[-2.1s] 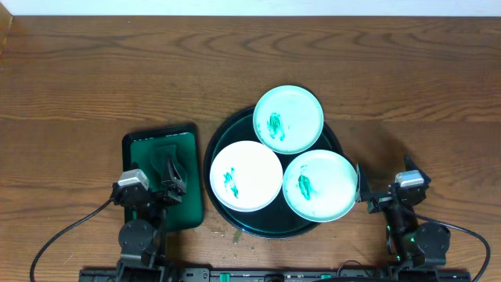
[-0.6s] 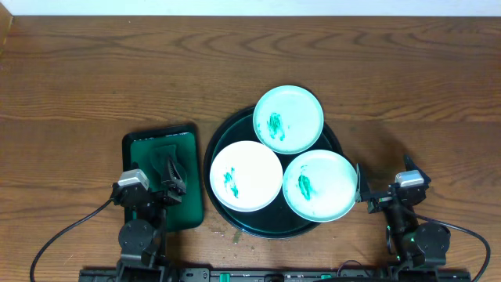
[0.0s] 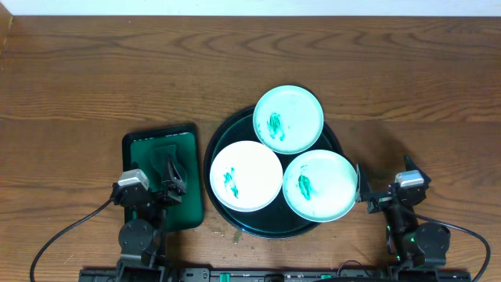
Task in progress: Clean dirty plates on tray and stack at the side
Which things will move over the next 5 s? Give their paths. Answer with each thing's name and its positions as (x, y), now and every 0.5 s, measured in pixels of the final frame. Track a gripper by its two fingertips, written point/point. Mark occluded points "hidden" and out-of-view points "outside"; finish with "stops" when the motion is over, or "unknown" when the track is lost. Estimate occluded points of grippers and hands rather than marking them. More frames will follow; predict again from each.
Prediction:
green sponge: (166, 163) (166, 163) (166, 163) (168, 168) (172, 175) stops
robot's left gripper: (137, 164)/(167, 156) (137, 164)/(167, 156) (142, 163)/(172, 157) (144, 153)/(176, 146) (151, 151)/(184, 146) (160, 155)/(192, 150) (168, 160)/(199, 155) stops
robot's right gripper: (358, 164)/(401, 157) (358, 164)/(401, 157) (358, 164)/(401, 157) (358, 164)/(401, 157) (358, 164)/(401, 157) (358, 164)/(401, 157) (359, 164)/(400, 157) (352, 165)/(379, 155) (326, 182)/(345, 167) (283, 181)/(309, 173) (262, 175)/(294, 158)

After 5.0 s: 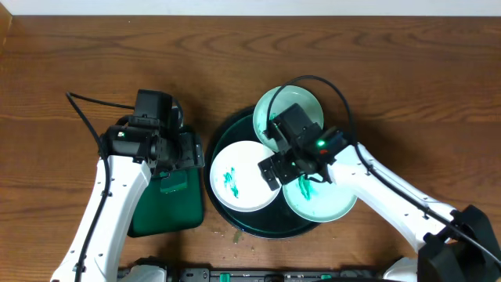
white plate: (246, 176) (246, 176) (246, 176) (245, 176) (234, 178) (235, 175) (243, 178) (251, 180) (256, 181) stops
mint plate with solid stain: (320, 186) (322, 183) (333, 168) stops
robot's left gripper: (169, 160)/(200, 155) (169, 161)/(200, 156) (169, 161)/(200, 156) (169, 161)/(200, 156) (169, 161)/(200, 155) (169, 161)/(200, 155) (169, 161)/(200, 155) (165, 158)/(186, 154) (161, 165)/(176, 162) (160, 168)/(169, 165) (165, 166)/(167, 165)
robot's right gripper: (263, 175)/(295, 158) (255, 170)/(289, 161) (254, 169)/(283, 164) (259, 170)/(277, 167) (268, 171)/(268, 171) (266, 175)/(274, 174) (275, 178)/(275, 178) (292, 176)/(292, 176) stops

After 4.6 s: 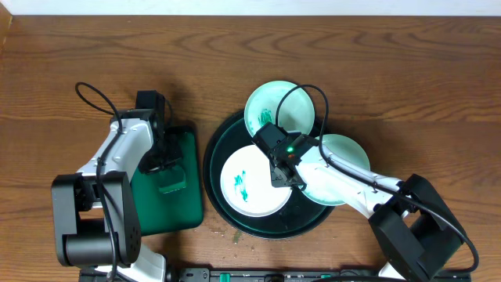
green sponge: (171, 176) (171, 176) (167, 172) (159, 164) (129, 144) (123, 140) (123, 139) (124, 143) hidden hidden (183, 196)
robot's left gripper: (165, 166)/(166, 165) (163, 166)/(169, 164) (166, 166)/(167, 165) (152, 151)/(153, 150) (133, 143)/(135, 142) (129, 140)/(131, 139) (129, 140)/(131, 139) (129, 140)/(130, 139) (140, 165)/(142, 164) (167, 182)/(169, 182) (174, 186)/(176, 185)

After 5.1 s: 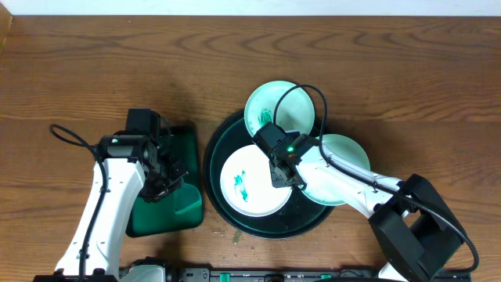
white plate: (256, 181) (252, 180) (248, 181) (253, 178) (254, 178) (246, 175) (217, 174) (191, 172) stops
mint plate with streaky stain: (279, 114) (279, 114) (279, 114) (291, 116) (293, 116) (290, 117) (260, 114) (231, 111) stops
mint plate with solid stain: (333, 170) (333, 170) (333, 170) (339, 174) (340, 175) (333, 177) (303, 172) (274, 166) stops
round black tray: (273, 171) (273, 171) (273, 171) (280, 171) (281, 171) (275, 170) (248, 167) (222, 164) stops
rectangular basin of green liquid: (163, 179) (163, 179) (163, 179) (163, 179) (163, 179) (163, 179) (140, 186) (117, 192) stops
green sponge: (183, 196) (215, 183) (236, 181) (253, 178) (265, 183) (251, 179) (218, 175) (191, 174) (194, 175) stops
robot's left gripper: (175, 186)/(177, 185) (212, 169)/(214, 169) (233, 174)/(235, 174) (253, 172)/(254, 172) (270, 178)/(271, 178) (244, 175)/(246, 175) (211, 168)/(213, 168) (181, 170)/(182, 169) (184, 170)/(185, 169) (190, 168)/(191, 168) (193, 167)/(195, 167)
robot's right gripper: (291, 175)/(291, 175) (287, 174)/(287, 174) (282, 177)/(282, 177) (289, 178)/(289, 178) (289, 178)/(289, 178) (281, 178)/(281, 178) (278, 180)/(278, 180) (278, 179)/(278, 179) (278, 178)/(278, 178) (278, 177)/(278, 177) (266, 153)/(266, 153)

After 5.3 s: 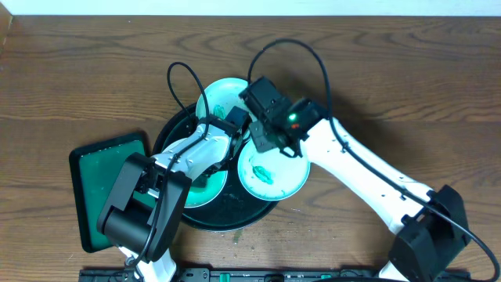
white plate: (192, 172) (192, 172) (201, 170) (209, 167) (227, 166) (238, 168) stops
mint plate with streaky stain: (231, 111) (231, 111) (237, 110) (247, 109) (269, 112) (283, 115) stops
mint plate with solid stain: (274, 166) (274, 166) (277, 166) (286, 167) (304, 173) (315, 178) stops
round black tray: (222, 164) (222, 164) (226, 163) (235, 161) (254, 163) (266, 165) stops
green sponge: (197, 173) (198, 173) (210, 171) (228, 168) (245, 171) (254, 174) (244, 172) (227, 167) (211, 162) stops
robot's left gripper: (194, 167)/(196, 167) (197, 167)/(198, 167) (213, 163)/(214, 162) (228, 160)/(229, 160) (245, 161)/(246, 161) (256, 164)/(257, 164) (241, 166)/(243, 166) (209, 149)/(210, 149) stops
robot's right gripper: (270, 131)/(270, 131) (320, 86)/(320, 86) (327, 83)/(327, 83) (327, 83)/(327, 83) (327, 84)/(327, 84) (328, 85)/(328, 85) (328, 85)/(328, 85) (310, 106)/(319, 107) (279, 151)/(288, 150) (263, 161)/(276, 160) (261, 164)/(274, 163)

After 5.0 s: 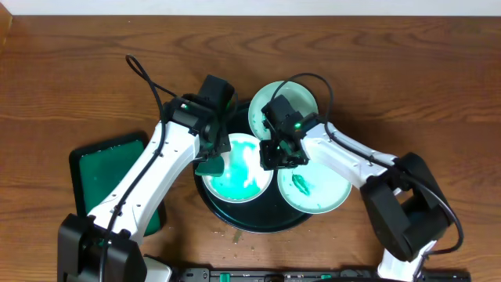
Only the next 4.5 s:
mint plate with solid stain: (315, 178) (315, 178) (314, 178) (314, 178) (313, 178) (308, 180) stops
green sponge: (211, 162) (211, 161) (217, 163) (227, 170) (225, 170) (216, 171) (217, 170) (226, 170) (212, 161) (208, 160)
robot's left gripper: (206, 148)/(208, 148) (206, 148)/(208, 148) (216, 151)/(217, 150) (225, 162)/(227, 161) (225, 162)/(226, 162) (208, 162)/(210, 162) (221, 161)/(223, 161) (233, 161)/(234, 161) (205, 146)/(207, 145) (205, 148)/(206, 148)
robot's right gripper: (261, 164)/(274, 163) (267, 163)/(267, 163) (267, 163)/(267, 163) (267, 163)/(267, 163) (267, 163)/(267, 163) (262, 165)/(262, 165) stops

